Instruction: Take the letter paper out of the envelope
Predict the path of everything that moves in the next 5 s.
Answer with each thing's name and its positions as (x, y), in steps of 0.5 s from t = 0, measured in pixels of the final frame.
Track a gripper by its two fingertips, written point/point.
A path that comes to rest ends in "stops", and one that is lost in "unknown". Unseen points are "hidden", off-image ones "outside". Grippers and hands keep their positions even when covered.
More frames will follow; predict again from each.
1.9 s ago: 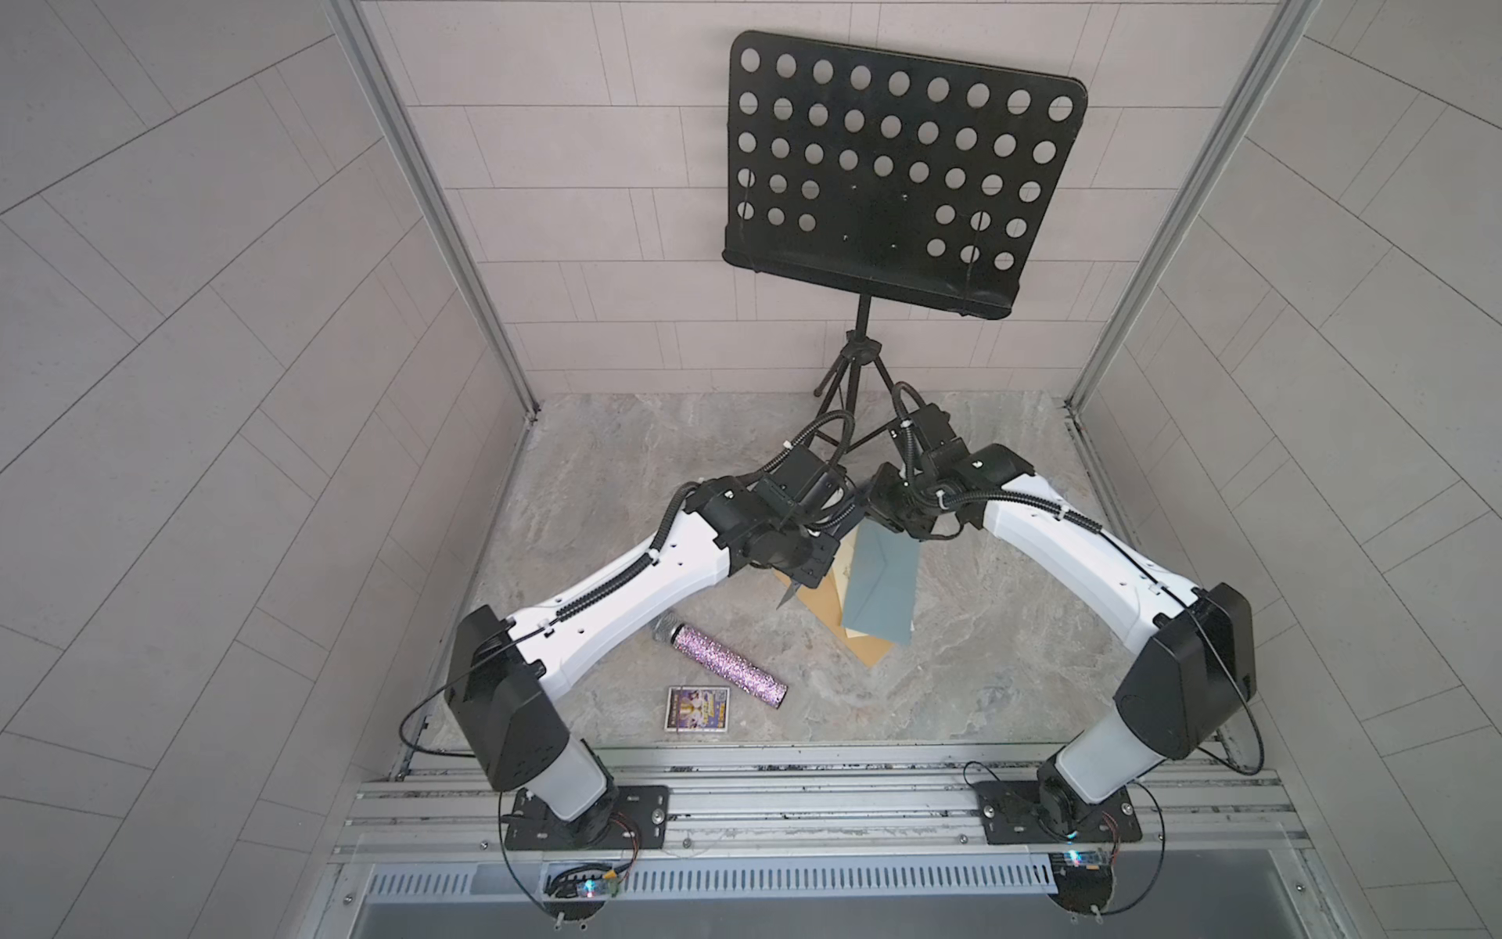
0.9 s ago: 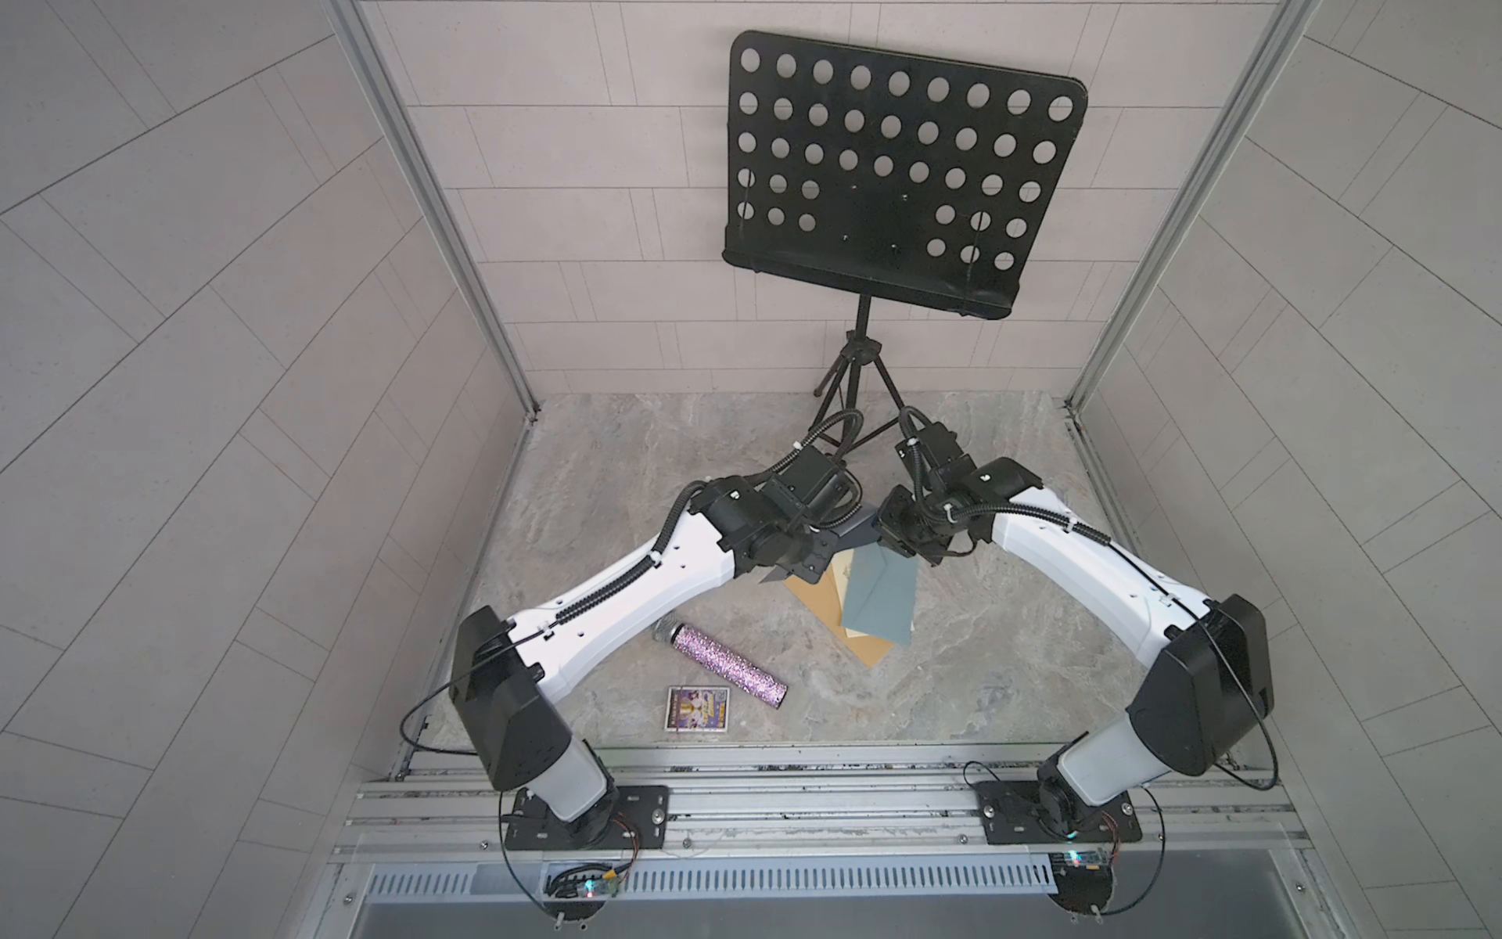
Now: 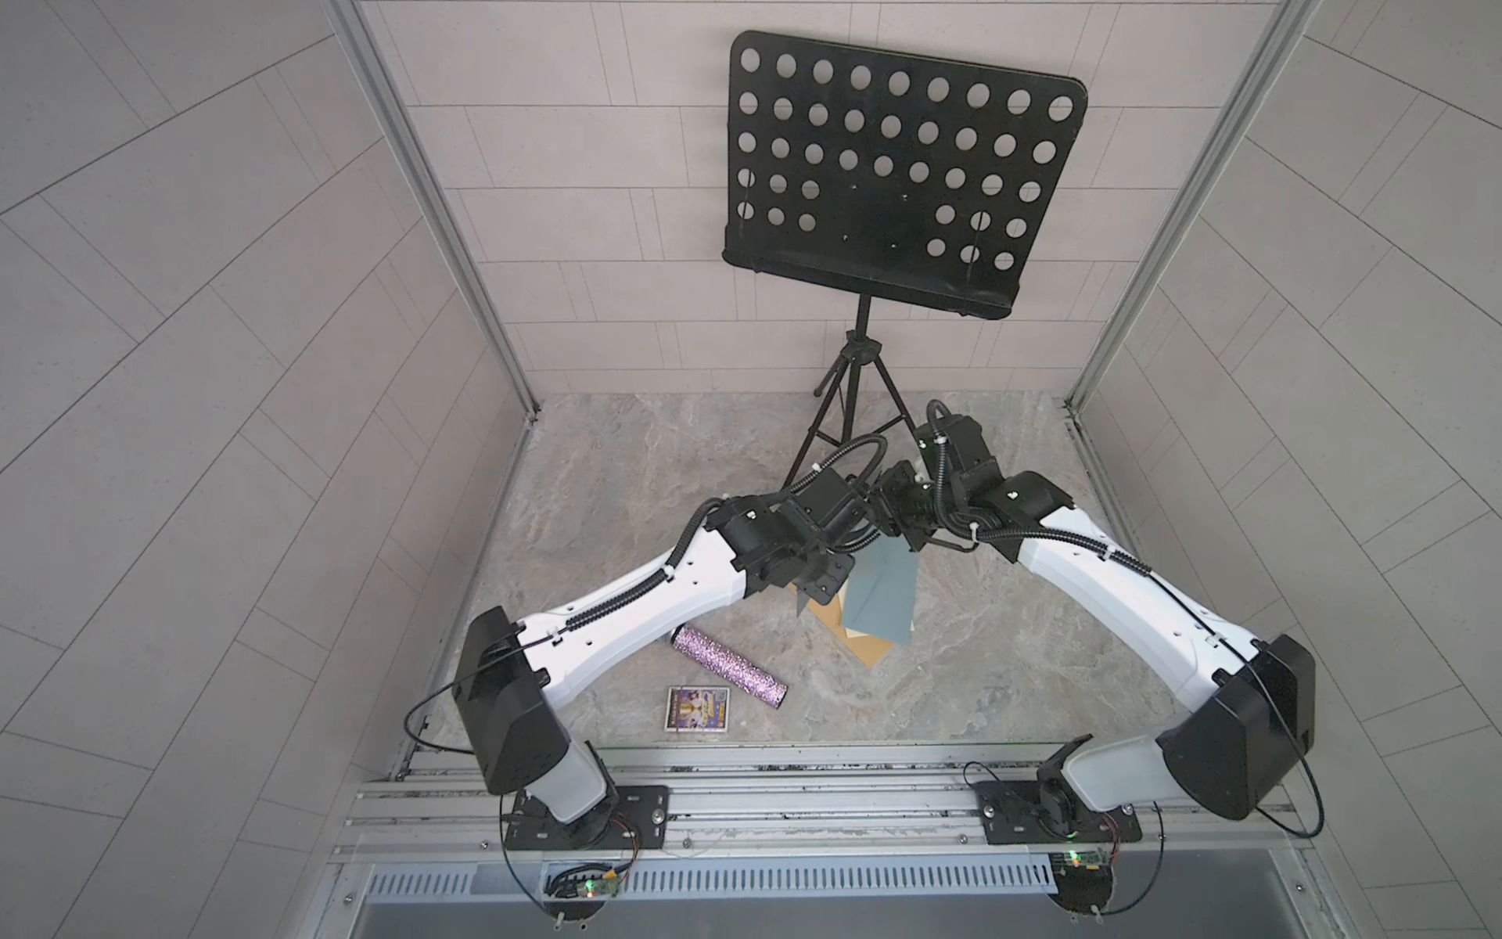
right gripper: (868, 500)/(873, 507) (861, 505)/(866, 512) (857, 505)/(861, 512) (859, 503)/(863, 510) (861, 500)/(866, 507) (857, 506)/(861, 513) (850, 512)/(855, 519) (845, 514)/(850, 521) (857, 512)/(861, 519) (864, 512)/(868, 519) (866, 509)/(859, 538)

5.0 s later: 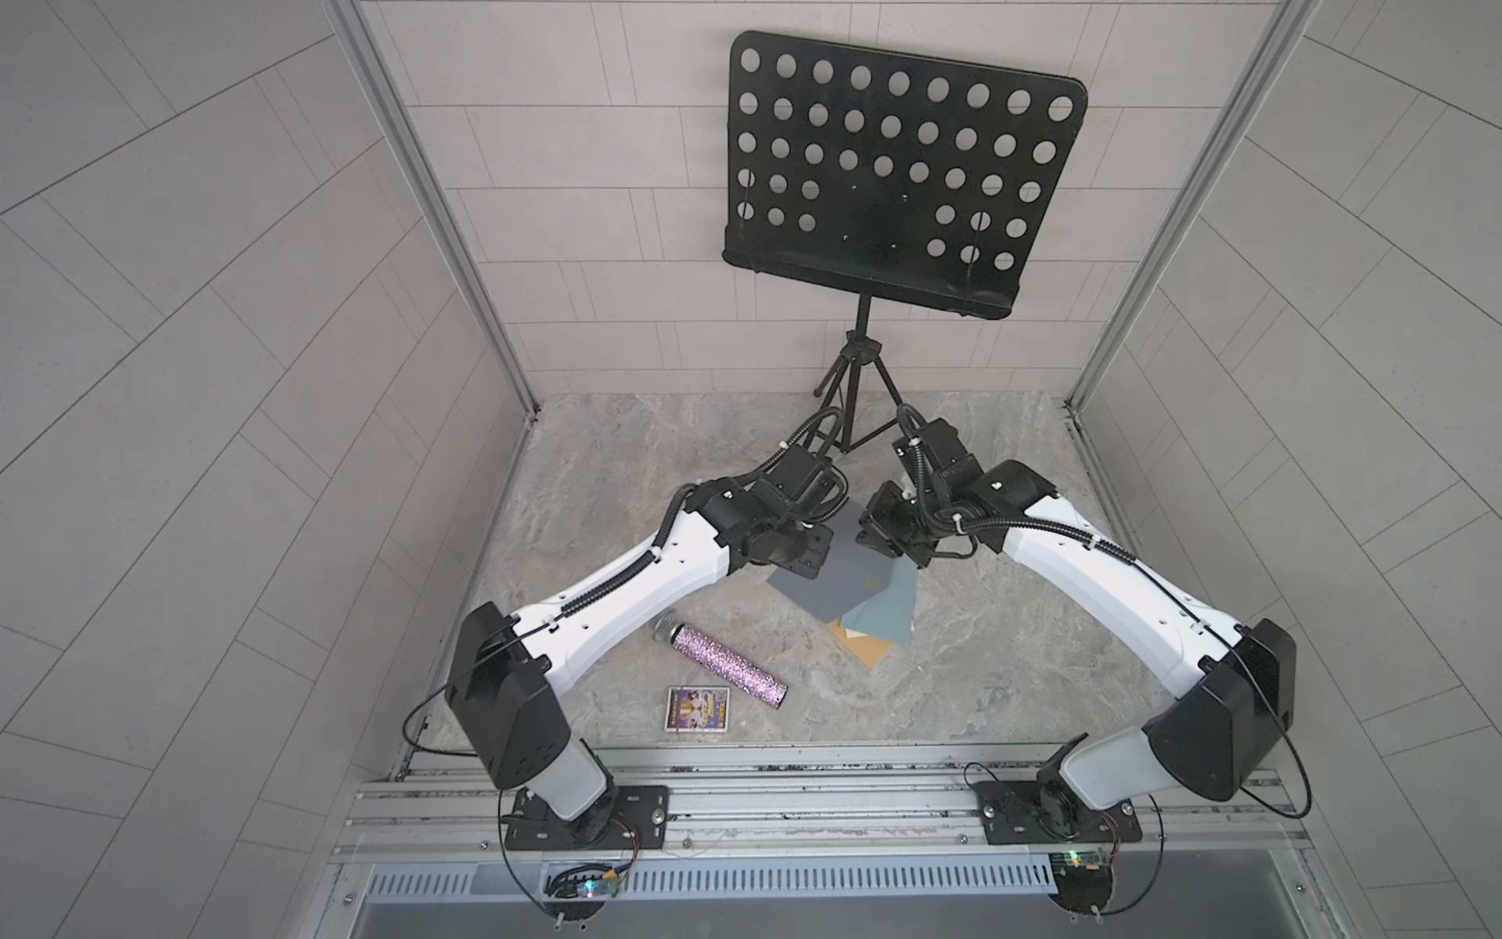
dark grey envelope: (836, 561) (841, 560) (844, 556) (840, 541) (839, 534) (838, 535) (834, 533) (829, 531) (825, 556) (820, 589) (816, 603)
left gripper: (819, 559)/(814, 563) (818, 572)/(813, 576) (818, 581)/(813, 587) (828, 576)/(820, 587) (839, 578)/(828, 593) (844, 581)/(833, 595) (835, 565)/(827, 575) (826, 550)/(820, 556) (817, 564)/(813, 569) (810, 586)/(805, 590) (807, 596)/(802, 600)
right gripper: (866, 509)/(859, 538) (870, 537)/(879, 562) (873, 553)/(892, 576) (870, 523)/(883, 543) (869, 503)/(879, 523) (874, 500)/(885, 522) (883, 500)/(898, 525) (892, 500)/(910, 528) (876, 515)/(890, 536) (854, 533)/(862, 546) (840, 543)/(844, 550)

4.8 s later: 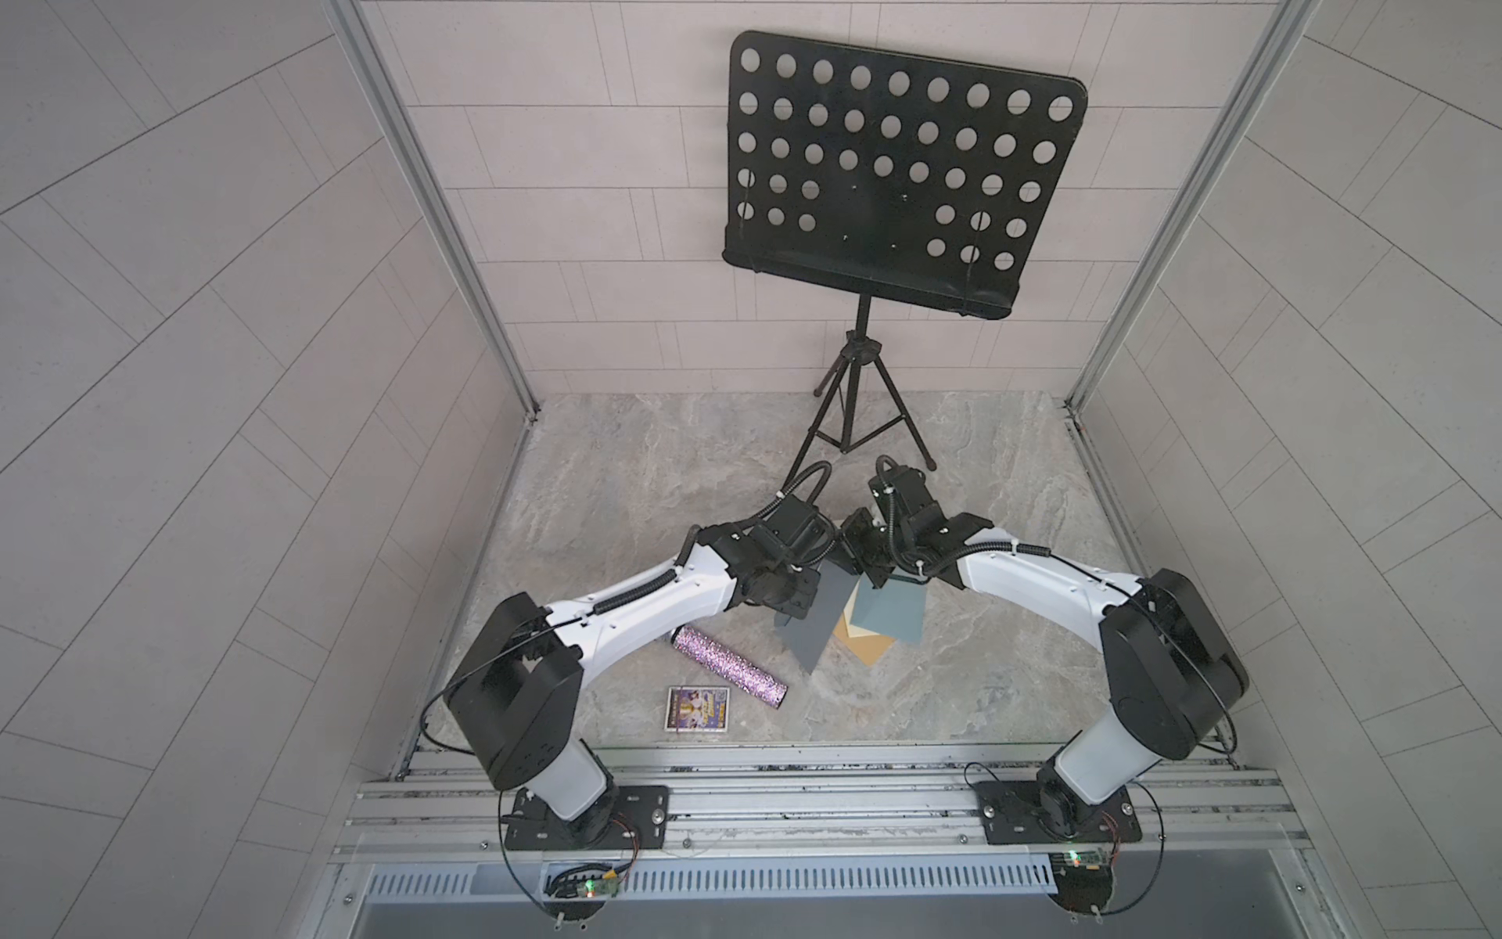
dark grey envelope: (817, 608) (815, 596) (812, 585) (810, 577) (806, 575) (805, 576) (805, 580) (801, 581) (793, 576) (792, 572) (799, 560)
left gripper: (805, 599)/(800, 603) (810, 591)/(806, 596) (816, 584)/(811, 588) (817, 577)/(812, 581) (815, 573)/(810, 578) (816, 578)/(811, 583) (816, 583)/(811, 588) (812, 584)/(807, 588) (806, 582)/(801, 587) (805, 577)/(800, 581) (806, 566)/(800, 573)

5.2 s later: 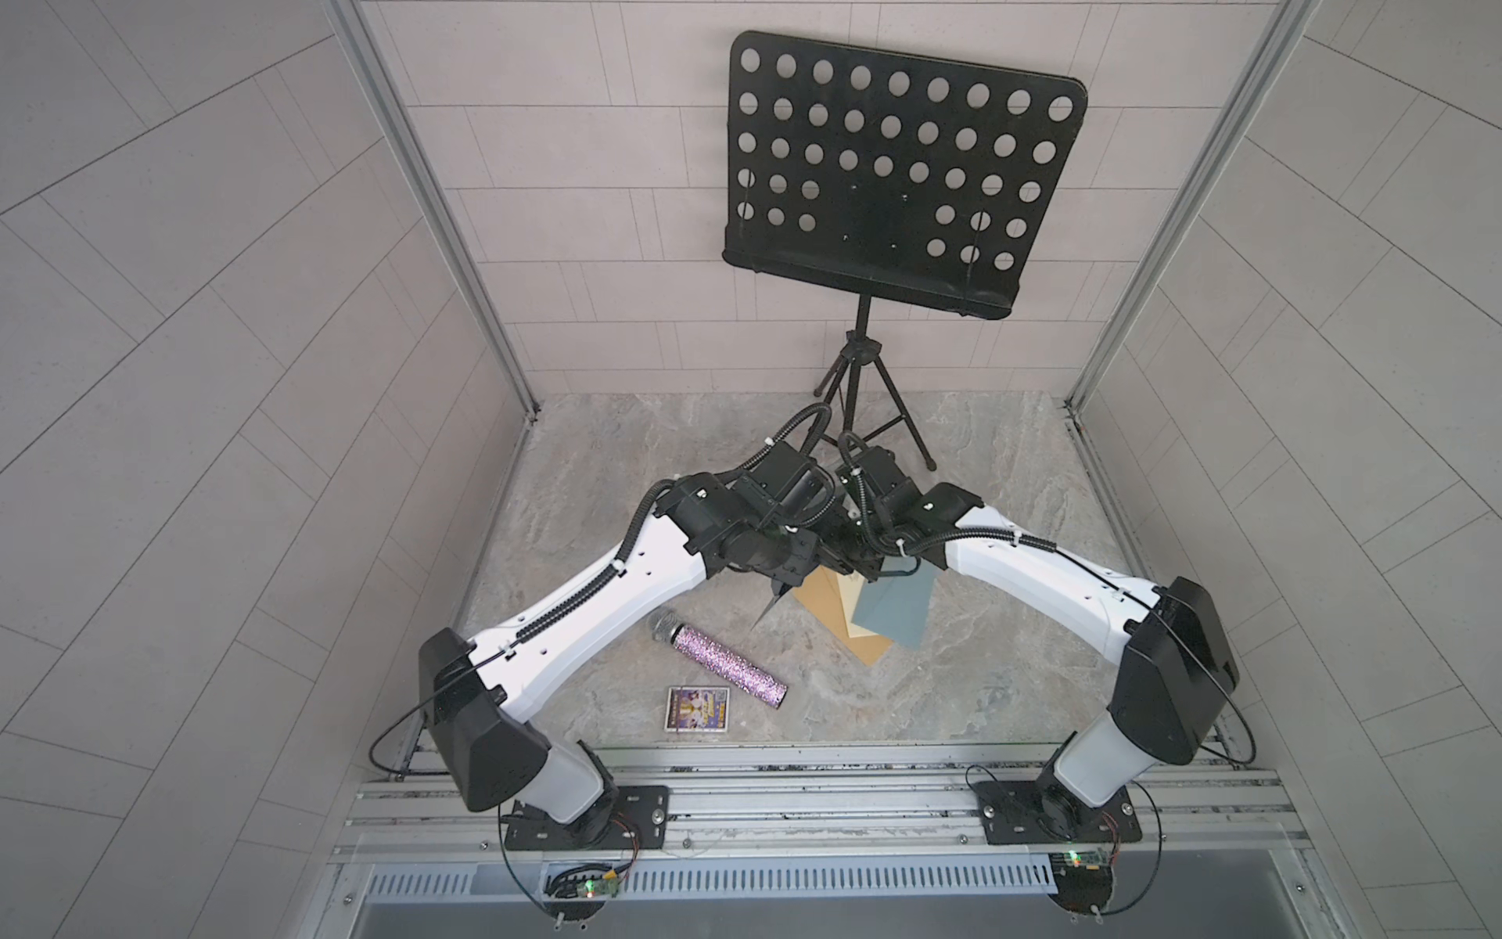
dark grey envelope: (803, 554) (825, 546) (837, 554) (833, 554) (829, 552) (822, 550) (821, 550) (825, 551) (829, 552) (832, 554) (846, 554)
left gripper: (807, 561)/(800, 570) (821, 537)/(814, 560) (839, 530)/(833, 560) (843, 552)/(833, 576) (842, 559)/(831, 577) (832, 549)/(821, 567) (829, 544)/(817, 562) (830, 543)/(818, 559) (831, 544)/(821, 555) (829, 537)/(825, 542) (814, 510)/(812, 515)
right gripper: (821, 547)/(826, 554) (837, 535)/(842, 542) (847, 532)/(851, 539) (855, 528)/(860, 535) (859, 526)/(864, 533) (859, 528)/(864, 535) stops

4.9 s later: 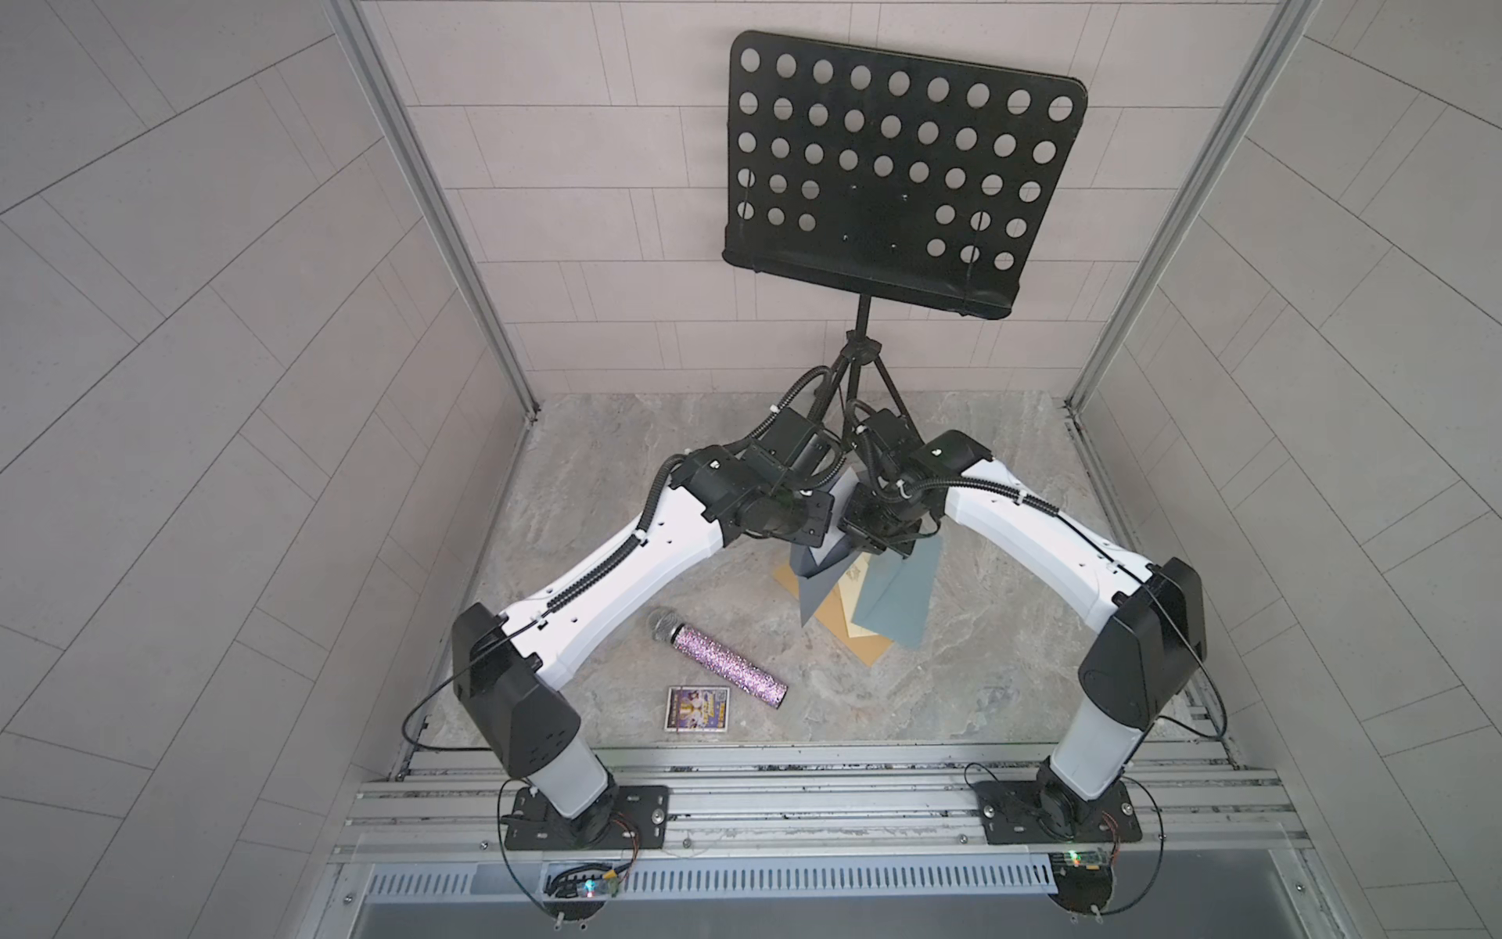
dark grey envelope: (833, 556) (899, 542) (1002, 498) (979, 491) (988, 500) (997, 509) stops
white letter paper with blue border: (831, 514) (781, 427) (796, 491) (798, 500) (796, 492) (795, 483) (798, 477) (821, 477) (826, 482) stops
left gripper: (826, 523)/(824, 528) (765, 455)/(765, 460) (779, 505)/(779, 509) (779, 514)/(779, 519) (778, 504)/(778, 509) (778, 494)/(778, 499) (780, 486)/(780, 491) (798, 486)/(798, 491) (803, 489)/(803, 494) stops
right gripper: (857, 535)/(861, 542) (918, 526)/(922, 531) (986, 467)/(993, 467) (958, 458)/(965, 458) (939, 459)/(952, 469) (921, 459)/(939, 480) (896, 458)/(918, 488) (850, 448)/(864, 484) (843, 450)/(862, 485) (837, 455)/(853, 483) (831, 462)/(839, 478)

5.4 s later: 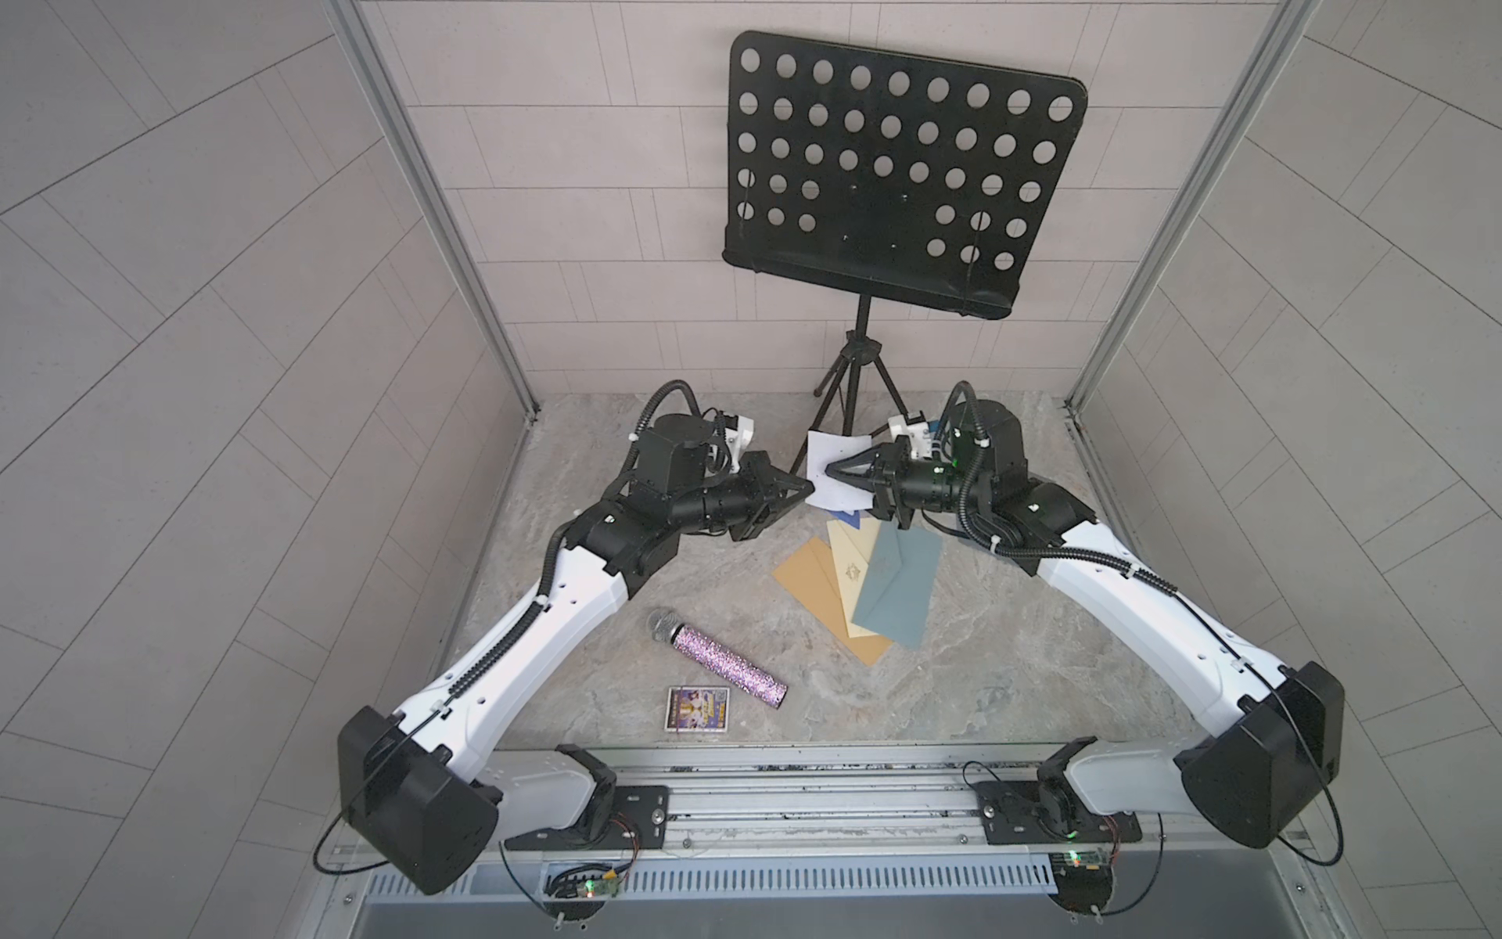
white letter paper with blue border: (840, 477) (857, 495) (873, 514) (850, 501) (831, 484) (823, 485) (802, 489) (733, 489) (728, 472) stops
left gripper: (814, 486)/(814, 491) (807, 467)/(792, 494) (800, 448)/(770, 498) (833, 482)/(794, 526) (845, 498)/(807, 538) (833, 497)/(825, 508) (804, 495)/(802, 500) (727, 489)/(725, 493) (723, 467)/(723, 472) (725, 458)/(725, 462) (732, 448)/(732, 474)
right gripper: (826, 467)/(829, 474) (857, 499)/(860, 506) (887, 531)/(892, 538) (865, 530)/(869, 537) (847, 521)/(852, 528) (838, 525)/(843, 532) (833, 534)/(843, 547) (843, 548)/(867, 581) (859, 552)/(882, 599) (880, 538)/(901, 585) (887, 533)/(906, 582)

